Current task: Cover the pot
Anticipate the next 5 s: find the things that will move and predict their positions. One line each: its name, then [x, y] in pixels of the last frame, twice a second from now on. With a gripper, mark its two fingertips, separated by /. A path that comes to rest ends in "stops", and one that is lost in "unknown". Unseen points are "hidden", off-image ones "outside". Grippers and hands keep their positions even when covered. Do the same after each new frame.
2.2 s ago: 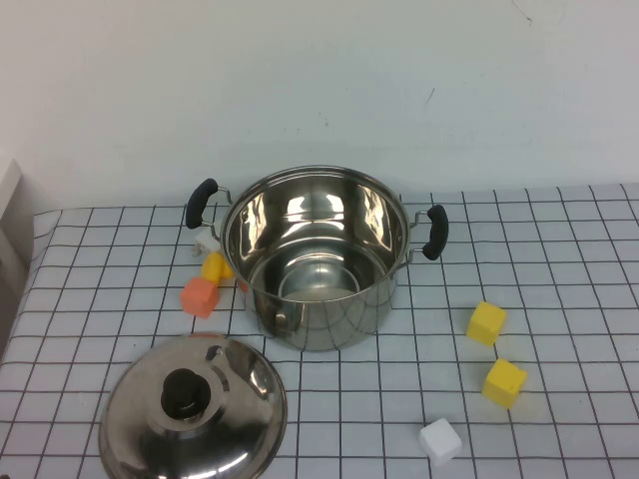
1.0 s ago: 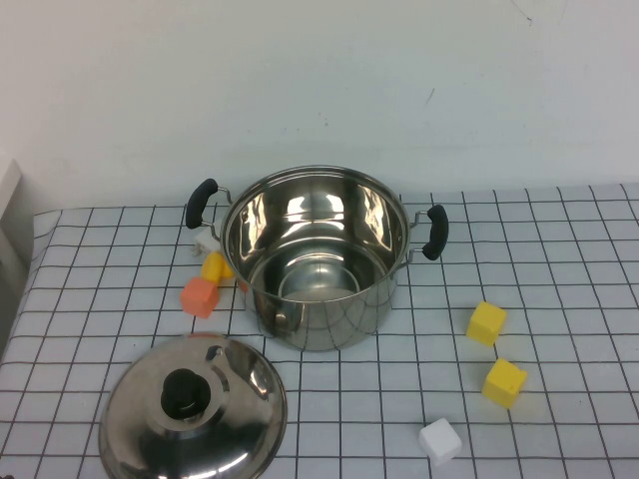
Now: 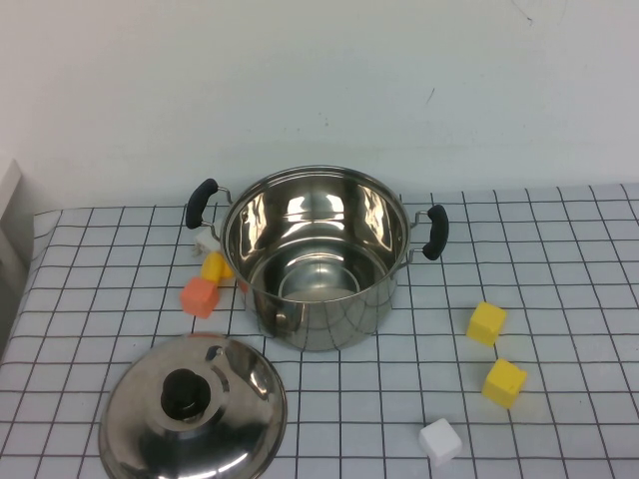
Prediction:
steel lid with black knob: [193, 411] [193, 411] [193, 411] [193, 411] [194, 411] [200, 396] [219, 328] [237, 259] [265, 206] [309, 216] [324, 224]
robot's left gripper: outside outside outside [133, 319]/[143, 319] [143, 376]/[202, 381] [171, 373]/[203, 376] [114, 377]/[145, 374] [139, 241]/[172, 237] [259, 141]/[289, 142] [300, 160]/[327, 162] [314, 162]/[341, 164]

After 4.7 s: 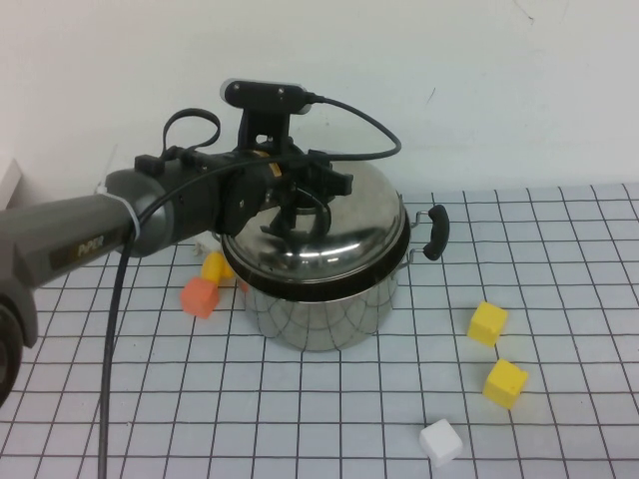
steel lid with black knob: [313, 220] [330, 227] [330, 226] [330, 226] [329, 231] [331, 235] [336, 237] stops
steel pot with black handles: [316, 256] [326, 258] [326, 258] [326, 258] [327, 260] [330, 261] [335, 263] stops
robot's left gripper: [303, 159]/[330, 159] [328, 170]/[355, 173] [329, 173]/[356, 176] [328, 172]/[355, 177] [324, 178]/[351, 183] [330, 179]/[356, 184] [334, 178]/[360, 185] [335, 183]/[361, 190] [307, 123]/[356, 132] outside [91, 247]/[91, 247]

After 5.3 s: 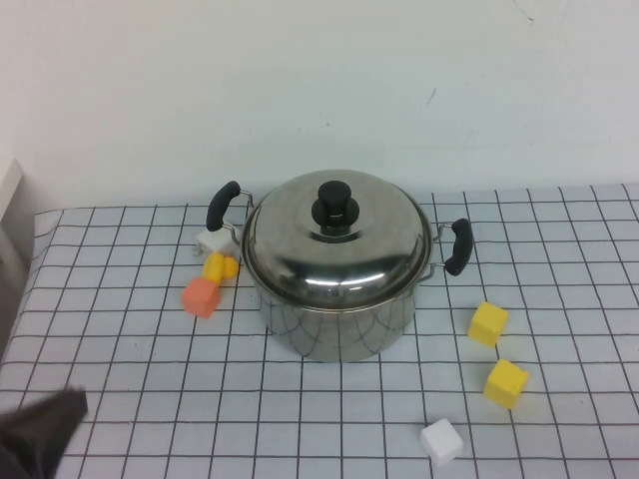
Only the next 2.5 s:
robot's left gripper: [87, 385]/[87, 385] outside outside outside outside outside

